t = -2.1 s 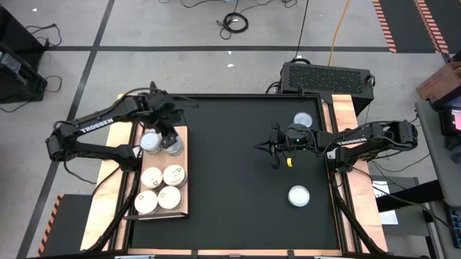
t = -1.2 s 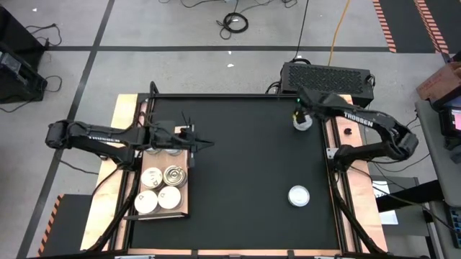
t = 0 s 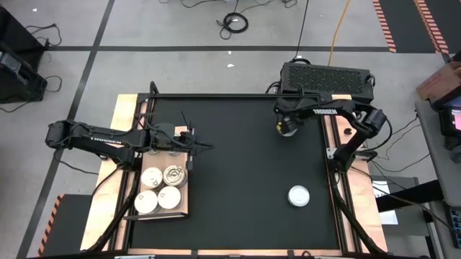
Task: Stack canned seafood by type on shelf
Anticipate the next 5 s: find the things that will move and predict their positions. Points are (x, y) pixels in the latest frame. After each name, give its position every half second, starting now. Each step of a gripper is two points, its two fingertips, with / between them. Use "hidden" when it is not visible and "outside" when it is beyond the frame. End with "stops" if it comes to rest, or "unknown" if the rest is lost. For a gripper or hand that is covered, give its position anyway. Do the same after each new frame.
small silver can: (287, 127) (261, 139) (258, 141) (257, 141) (257, 141) (257, 141) (254, 135) (249, 125) stops
small silver can: (298, 196) (298, 196) (298, 196) (298, 196) (293, 192) (278, 174) (262, 151) (258, 141) stops
left gripper: (215, 146)/(215, 147) (215, 147)/(215, 148) (214, 147)/(214, 148) (214, 147)/(214, 148) (214, 146)/(214, 148) (215, 146)/(215, 147) (216, 145)/(216, 146) (225, 132)/(225, 134) (242, 119)/(240, 126) (247, 126)/(247, 141) (246, 132)/(252, 149)
right gripper: (280, 131)/(295, 122) (259, 146)/(261, 129) (277, 190)/(275, 176) (290, 203)/(285, 188) (294, 201)/(287, 185) (281, 183)/(275, 166) (269, 160)/(264, 143) (269, 148)/(266, 133) (276, 145)/(273, 133) (277, 145)/(275, 133) (273, 143)/(271, 133)

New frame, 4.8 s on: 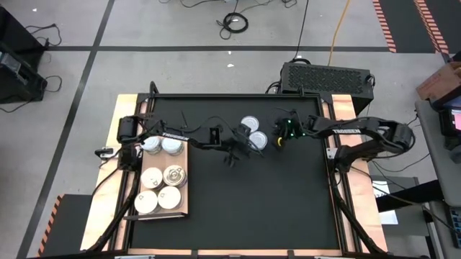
small silver can: (258, 141) (256, 142) (254, 142) (251, 141) (241, 137) (216, 134) (179, 135) (169, 136) (160, 138) (152, 139) (151, 139)
left gripper: (246, 131)/(252, 148) (245, 132)/(253, 149) (245, 134)/(254, 151) (244, 133)/(253, 150) (233, 130)/(242, 146) (206, 127)/(216, 143) (169, 129)/(181, 145) (159, 130)/(174, 144) (150, 131)/(167, 142) (143, 132)/(161, 140) (142, 133)/(161, 141)
right gripper: (274, 143)/(272, 132) (271, 143)/(269, 134) (267, 142)/(265, 136) stops

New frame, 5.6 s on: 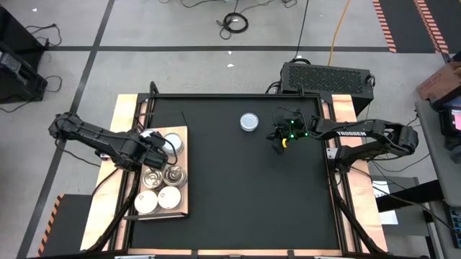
left gripper: (142, 133)/(160, 141) (142, 133)/(160, 141) (141, 132)/(161, 140) (144, 129)/(165, 139) (149, 129)/(167, 140) (156, 129)/(169, 141) (178, 130)/(184, 142) (230, 132)/(231, 140) (241, 115)/(252, 131) stops

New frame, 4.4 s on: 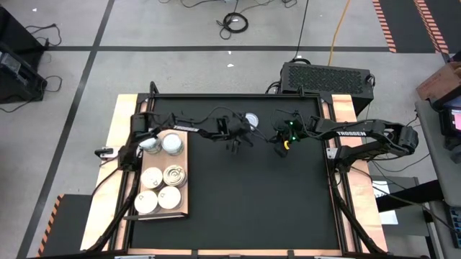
small silver can: (249, 122) (249, 122) (249, 122) (246, 119) (244, 122) (230, 126) (204, 130) (182, 136) (173, 139) stops
left gripper: (242, 116)/(252, 130) (242, 116)/(253, 130) (242, 116)/(253, 129) (240, 114)/(251, 127) (236, 115)/(249, 129) (221, 120)/(233, 136) (194, 125)/(209, 140) (172, 130)/(188, 143) (163, 133)/(181, 145) stops

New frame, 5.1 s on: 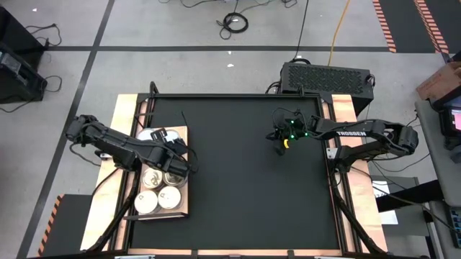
left gripper: (160, 134)/(179, 145) (162, 132)/(181, 144) (165, 129)/(183, 141) (177, 124)/(186, 134) (189, 119)/(189, 127) (174, 119)/(175, 127) (177, 125)/(178, 131) (179, 127)/(180, 134) stops
right gripper: (266, 138)/(265, 136) (266, 138)/(265, 136) (266, 138)/(265, 136) (264, 137)/(264, 134) (263, 135)/(263, 133) (282, 126)/(282, 124) (285, 125)/(285, 124) (286, 128)/(286, 126) (285, 132)/(285, 129) (285, 134)/(285, 132) (285, 136)/(285, 134)

